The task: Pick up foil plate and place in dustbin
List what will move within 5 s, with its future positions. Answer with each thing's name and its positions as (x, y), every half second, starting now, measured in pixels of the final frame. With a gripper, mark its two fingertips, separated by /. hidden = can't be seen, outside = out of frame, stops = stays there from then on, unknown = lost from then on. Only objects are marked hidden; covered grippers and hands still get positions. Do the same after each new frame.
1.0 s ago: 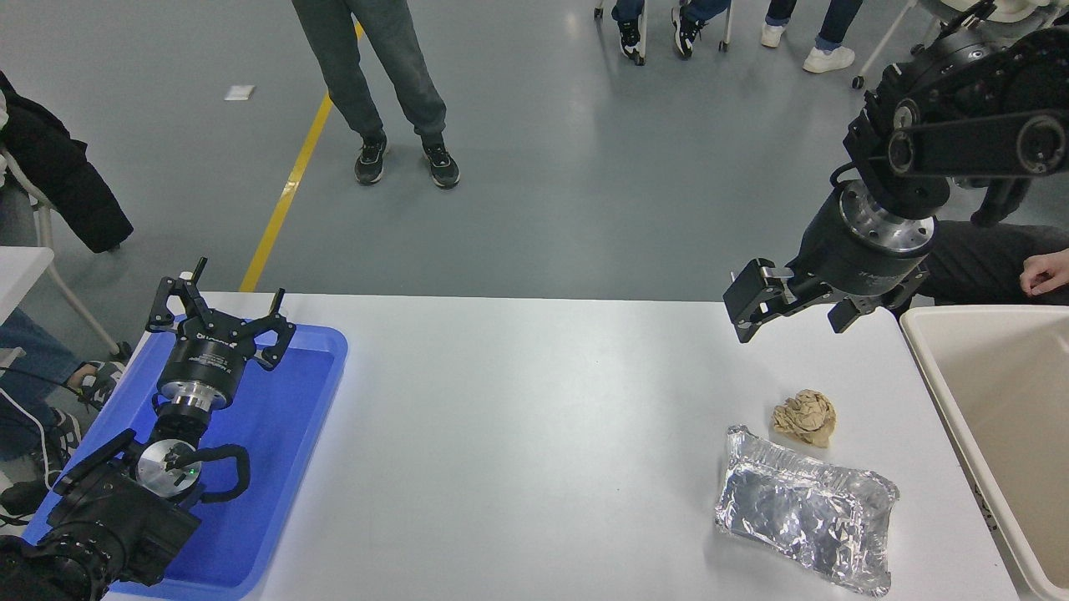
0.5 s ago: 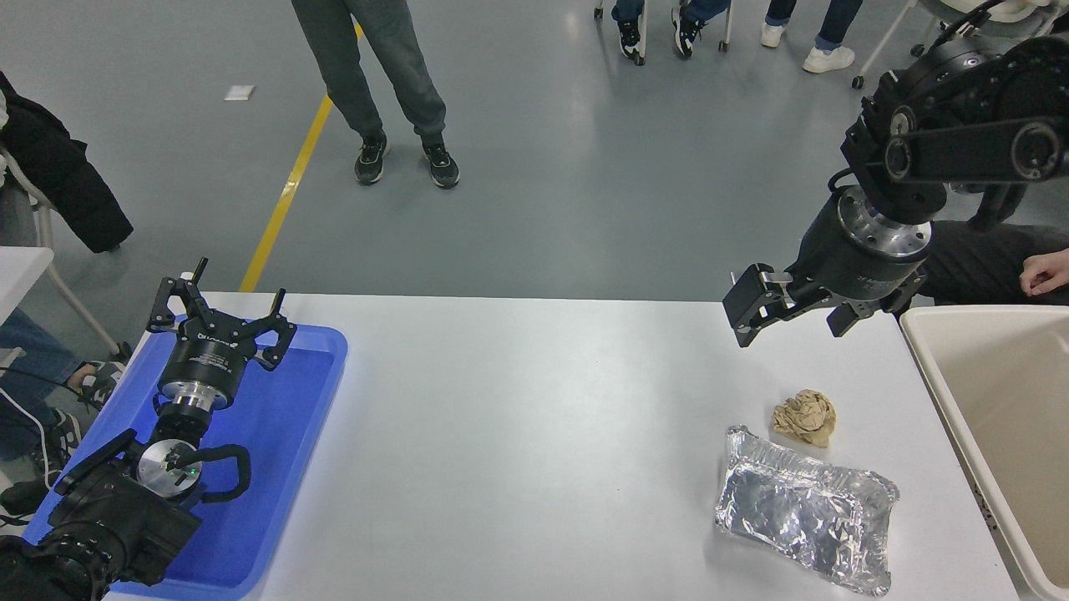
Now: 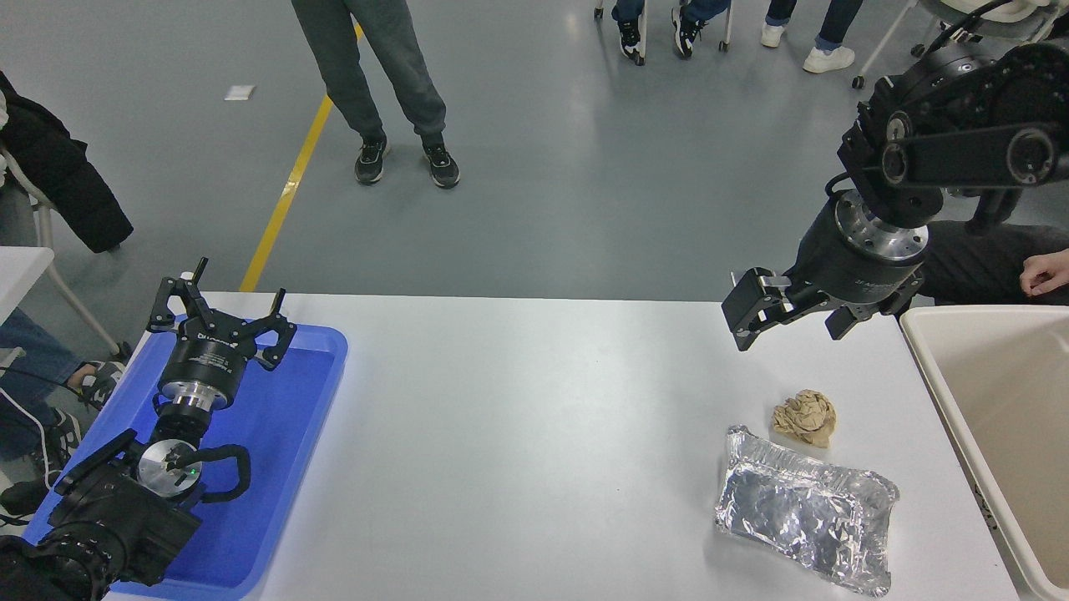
crinkled aluminium foil plate: (805, 509) (805, 509) (805, 509) (805, 509) (805, 509) (805, 509) (805, 509) (808, 518) (836, 487) (876, 427) (908, 396)
robot's right gripper: (751, 342)/(836, 331) (789, 346)/(873, 339) (848, 390)/(929, 387) (873, 460)/(951, 469) (865, 505)/(939, 519) (858, 531)/(927, 546) (870, 537)/(886, 540) (883, 537)/(883, 537) (920, 489)/(920, 489) (972, 400)/(972, 400) (1018, 360)/(1018, 360)

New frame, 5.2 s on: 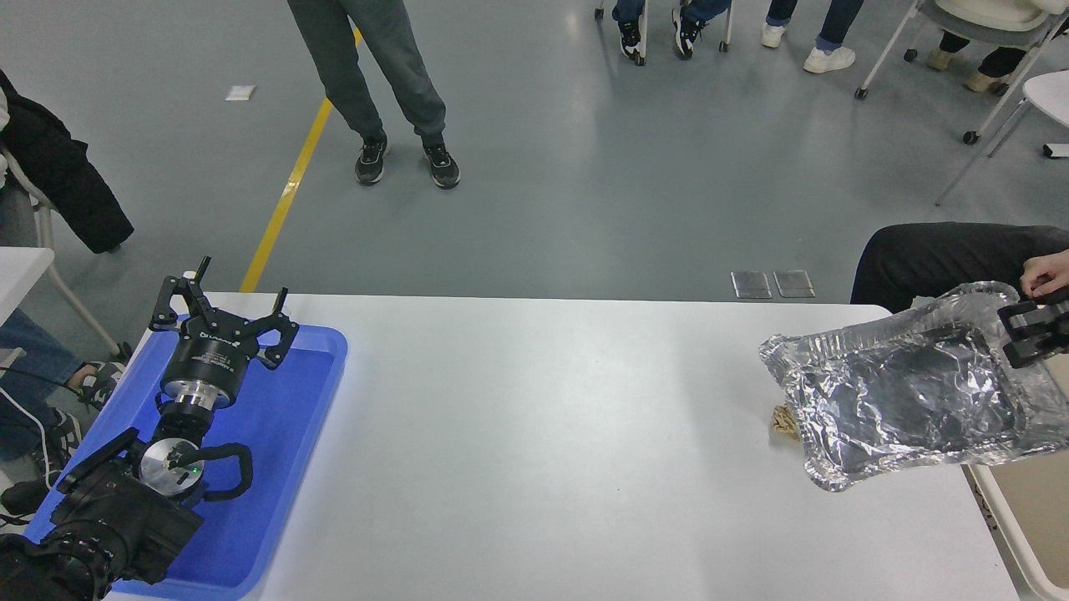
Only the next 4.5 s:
crinkled aluminium foil plate: (920, 387) (974, 362) (1049, 350) (1067, 393) (1056, 411) hidden hidden hidden hidden hidden
robot's right gripper: (1029, 357)/(1029, 357) outside outside outside outside outside (1030, 369)/outside (867, 378)/(943, 377) (778, 383)/(858, 373) (757, 373)/(842, 357)

